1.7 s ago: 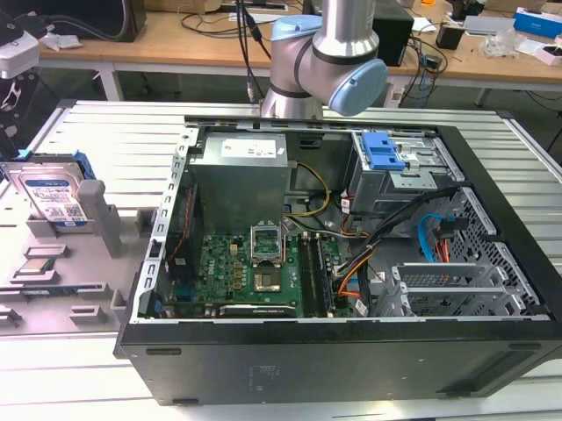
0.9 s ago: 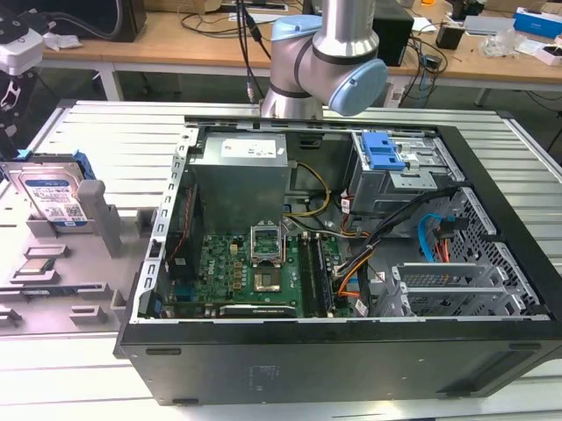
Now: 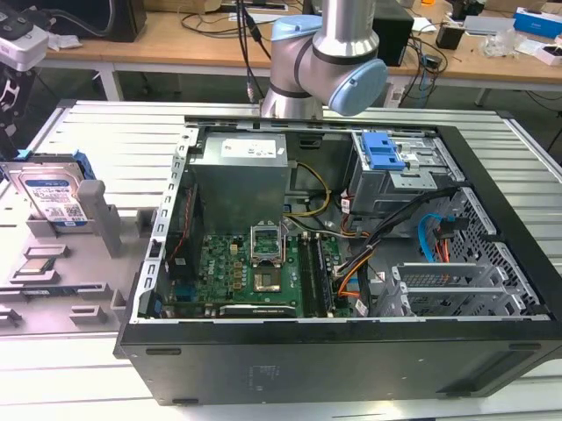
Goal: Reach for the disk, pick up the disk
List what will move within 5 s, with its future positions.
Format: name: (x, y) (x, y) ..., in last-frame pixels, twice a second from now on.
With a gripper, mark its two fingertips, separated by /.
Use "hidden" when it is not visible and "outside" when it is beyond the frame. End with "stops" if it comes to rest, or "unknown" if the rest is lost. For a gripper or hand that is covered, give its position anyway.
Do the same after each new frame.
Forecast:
black robot gripper: (0, 140)/(11, 160) (0, 140)/(10, 160) (0, 139)/(9, 160) (1, 139)/(8, 160) (2, 139)/(7, 160) (3, 139)/(6, 160) (4, 139)/(5, 160) (5, 139)/(3, 160) stops

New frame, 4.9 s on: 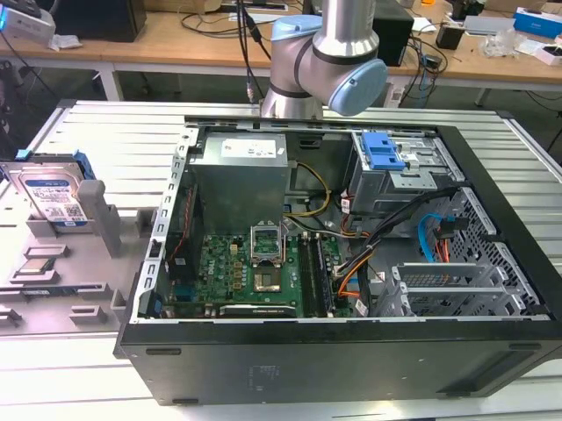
black robot gripper: (9, 139)/(0, 160) (10, 139)/(0, 160) (10, 139)/(0, 159) (11, 139)/(0, 159) (12, 139)/(0, 158) (14, 138)/(0, 157) (17, 137)/(0, 155) (23, 132)/(7, 151) (27, 129)/(11, 148) stops

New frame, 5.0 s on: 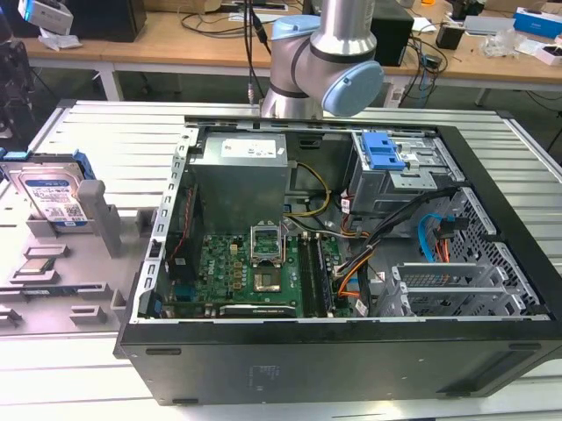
black robot gripper: (30, 130)/(15, 149) (31, 131)/(16, 151) (32, 132)/(17, 152) (33, 135)/(19, 156) (35, 138)/(20, 159) (37, 142)/(22, 162) (38, 146)/(24, 166) (39, 150)/(25, 170) (40, 153)/(27, 174) (41, 157)/(29, 178) (43, 161)/(31, 182)

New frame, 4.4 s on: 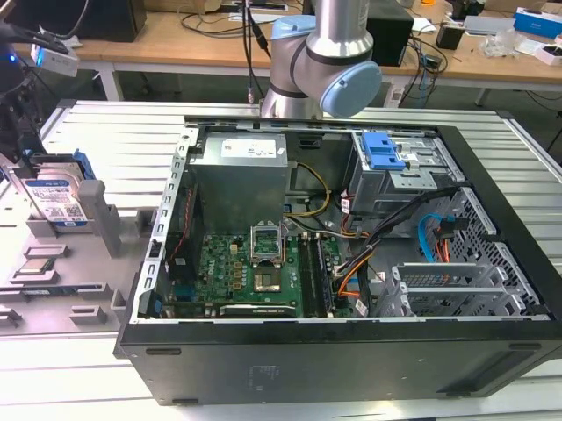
hard disk in blue caddy: (55, 195) (55, 195) (55, 195) (56, 194) (57, 193) (57, 193) (58, 192) (58, 192) (56, 189) (54, 184) (51, 177)
black robot gripper: (40, 156)/(28, 177) (43, 160)/(31, 182) (45, 165)/(33, 186) (45, 168)/(35, 187) (44, 169)/(35, 187) (44, 171)/(36, 186) (43, 172)/(36, 186) (43, 172)/(36, 186) (41, 169)/(34, 183) (38, 165)/(31, 179) (34, 157)/(26, 171)

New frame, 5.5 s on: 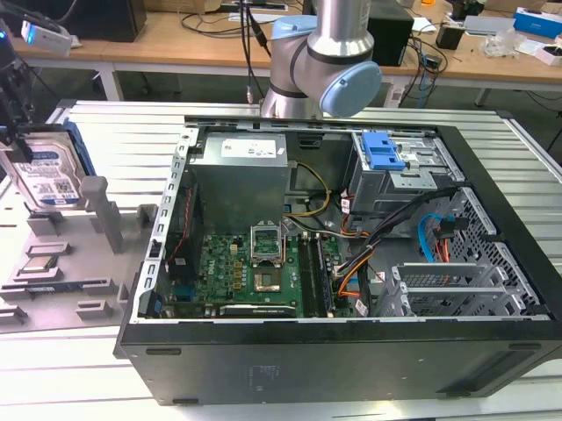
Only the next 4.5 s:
hard disk in blue caddy: (47, 168) (44, 160) (41, 153) (38, 146) (35, 140) (32, 134) (29, 128) (26, 122) (24, 117) (21, 111)
black robot gripper: (28, 147)/(20, 160) (24, 140)/(15, 152) (20, 132)/(11, 145) (16, 125)/(6, 138) (12, 119)/(2, 131) (8, 112)/(0, 124) (4, 105)/(0, 118) (1, 99)/(0, 111) (0, 93)/(0, 105) (0, 87)/(0, 98)

